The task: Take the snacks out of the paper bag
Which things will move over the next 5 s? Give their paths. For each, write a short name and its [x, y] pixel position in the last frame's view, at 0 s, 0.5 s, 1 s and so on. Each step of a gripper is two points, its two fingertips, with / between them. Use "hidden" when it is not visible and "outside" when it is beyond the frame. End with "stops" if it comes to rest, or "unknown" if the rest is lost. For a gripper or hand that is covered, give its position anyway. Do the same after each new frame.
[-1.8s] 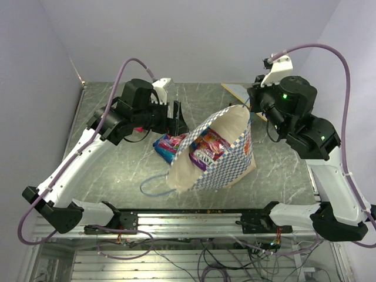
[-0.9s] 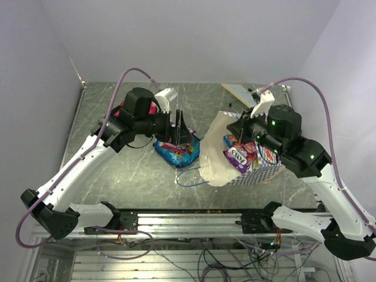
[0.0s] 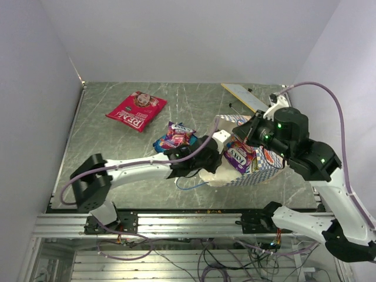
purple Fox's candy packet: [240, 156] [241, 156] hidden hidden [247, 156] [247, 155] [246, 157] [246, 155] [247, 153] [239, 155] [222, 157]
green-yellow Fox's candy packet: hidden hidden hidden hidden [254, 163] hidden hidden hidden hidden [246, 164] [248, 166]
robot's left gripper: [219, 161]/[221, 163] [227, 157]/[239, 165] [233, 151]/[249, 161] [240, 155]/[244, 157] [238, 160]/[238, 160] [231, 160]/[236, 164] [230, 153]/[245, 165] [236, 147]/[249, 155] [242, 152]/[242, 152] [231, 156]/[231, 156] [216, 161]/[216, 161]
robot's right gripper: [235, 129]/[235, 129] [235, 129]/[235, 129] [244, 137]/[245, 137] [245, 135]/[246, 134] [246, 125]/[247, 125] [245, 121]/[245, 121] [248, 124]/[248, 124] [246, 124]/[246, 124] [247, 124]/[248, 124] [255, 122]/[255, 122] [253, 120]/[253, 120]

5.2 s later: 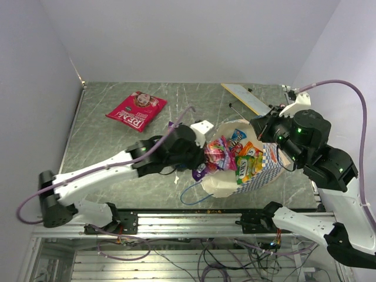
blue checkered paper bag: [244, 160] [242, 162] [242, 168] [244, 175] [244, 175] [236, 149] [254, 147] [260, 162] [255, 169] stops
purple Fox's candy packet: [214, 158] [172, 125] [148, 115] [140, 113] [136, 112] stops
green-yellow Fox's candy packet: [248, 166] [248, 168] [250, 172] [251, 176] [248, 176] [233, 151] hidden hidden [256, 178] stops
orange Fox's candy packet: [249, 155] [248, 157] [247, 161] [245, 166] [243, 167] [237, 147] hidden hidden hidden hidden [258, 166]
blue M&M's packet: [234, 140] [231, 143] [229, 146] hidden [224, 156] [229, 132] [256, 130] [257, 145] [249, 151] stops
small red candy packet: [237, 149] [235, 151] [232, 156] [229, 165] [226, 166] [228, 142] [254, 140] [261, 152] hidden hidden [256, 158]
robot's left gripper: [205, 159]/[205, 159] [155, 120]/[155, 120] [138, 109]/[138, 109] [132, 111]/[133, 111] [124, 113]/[142, 110] [137, 121]/[155, 118] [147, 123]/[165, 120] [159, 127]/[175, 126] [194, 153]/[204, 160] [231, 182]/[235, 190] [243, 180]/[252, 194]
robot's right gripper: [252, 120]/[253, 120] [255, 119]/[256, 119] [259, 124]/[260, 124] [266, 126]/[266, 126] [248, 112]/[248, 112] [273, 94]/[274, 94] [298, 82]/[298, 82] [245, 129]/[245, 129] [255, 144]/[255, 144] [257, 142]/[258, 142] [259, 139]/[259, 139]

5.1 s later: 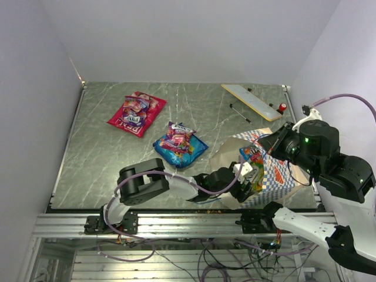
blue checkered paper bag: [256, 170] [257, 169] [257, 172] [257, 174] [256, 175] [256, 175] [249, 171] [245, 168] [247, 167] stops
green-yellow Fox's candy packet: [256, 178] [257, 175] [258, 178] [250, 175] [215, 166] [134, 106] [126, 94] [128, 101] [139, 111] [143, 112] [148, 111]
orange Fox's candy packet: [258, 166] [260, 163] [265, 171] [263, 176] [258, 175] [257, 174] [250, 172] [245, 174] [248, 173] [248, 173] [247, 171]
small red candy packet: [256, 158] [258, 156] [256, 160] [256, 160] [252, 160] [251, 160] [250, 160] [247, 161] [249, 161] [249, 161] [247, 159]
robot's left gripper: [245, 179]/[254, 194] [247, 177]/[257, 190] [245, 182]/[245, 182] [235, 177]/[235, 178] [200, 171]/[200, 171] [138, 119]/[139, 119] [127, 106]/[127, 106] [126, 115]/[135, 116] [123, 110]/[142, 108] [148, 126]/[166, 126] [192, 161]/[206, 168]
robot's right gripper: [259, 139]/[260, 139] [263, 138]/[263, 138] [269, 138]/[269, 138] [269, 134]/[270, 134] [259, 126]/[259, 126] [261, 124]/[262, 124] [254, 116]/[254, 116] [249, 113]/[250, 113] [268, 117]/[268, 117] [266, 115]/[266, 115] [272, 114]/[272, 114]

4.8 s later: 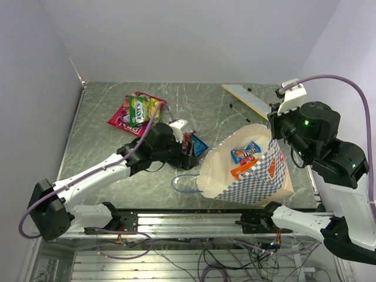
blue checkered paper bag: [247, 167] [253, 161] [262, 147] [250, 156] [246, 161] [246, 164] stops
green-yellow Fox's candy packet: [145, 111] [155, 112] stops
orange Fox's candy packet: [246, 172] [248, 168] [265, 144] [254, 155] [249, 161] [248, 165] [247, 167] [248, 168] [248, 173] [241, 176] [197, 136]
blue M&M's packet: [246, 152] [242, 148] [247, 128] [239, 139] [233, 145] [228, 147] stops
small red candy packet: [247, 160] [245, 156] [252, 134] [245, 142] [239, 148] [235, 152] [234, 152] [234, 153] [233, 151] hidden [233, 153]
robot's left gripper: [183, 156]/[198, 162] [213, 175]/[220, 179] [234, 169]/[239, 172] [196, 173]/[209, 181] [217, 178]/[226, 191] [239, 171]/[246, 182] [239, 164]/[250, 177] [239, 167]/[246, 173] [238, 170]/[238, 170] [231, 171]/[231, 171] [190, 152]/[190, 152]
robot's right gripper: [269, 114]/[269, 114] [276, 107]/[276, 107] [270, 89]/[271, 89] [246, 135]/[246, 135] [244, 126]/[244, 126] [250, 121]/[251, 121] [253, 123]/[253, 123] [253, 122]/[254, 122] [254, 124]/[254, 124] [250, 123]/[251, 123] [249, 123]/[250, 123]

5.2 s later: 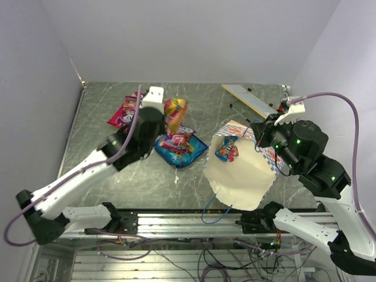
orange Fox's candy packet: [174, 114] [135, 103] [136, 102] [140, 104] stops
blue M&M's packet: [226, 148] [226, 147] [226, 147] [226, 147] [226, 148] [226, 148] [226, 148] [227, 146] [228, 145] [227, 146] [219, 155]
robot's left gripper: [160, 115]/[160, 115] [141, 108]/[141, 108] [134, 104]/[143, 104] [135, 104]/[151, 99] [169, 139]/[186, 141] [200, 166]/[213, 179] [227, 182]/[230, 185] [231, 160]/[234, 163] [221, 145]/[230, 152] [226, 151]/[227, 151] [224, 160]/[225, 161]
robot's right gripper: [252, 122]/[252, 122] [253, 118]/[253, 118] [255, 119]/[256, 119] [249, 119]/[250, 119] [244, 118]/[245, 118] [238, 121]/[239, 121] [239, 119]/[240, 119] [239, 118]/[239, 118] [237, 118]/[238, 118] [239, 117]/[240, 117] [242, 118]/[242, 118]

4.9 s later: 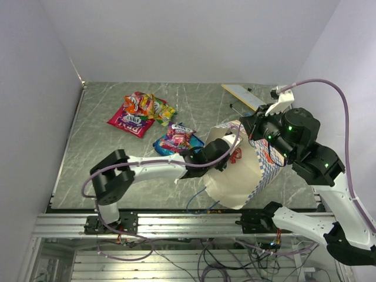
blue M&M's packet: [222, 156] [199, 143] hidden hidden hidden hidden [146, 100] stops
robot's left gripper: [225, 157]/[226, 158] [197, 147]/[198, 148] [152, 117]/[153, 117] [149, 105]/[151, 105] [147, 103]/[148, 103] [141, 102]/[152, 105] [146, 114]/[163, 114] [198, 167]/[212, 177] [222, 174]/[230, 185] [229, 160]/[240, 172] [233, 148]/[243, 158]

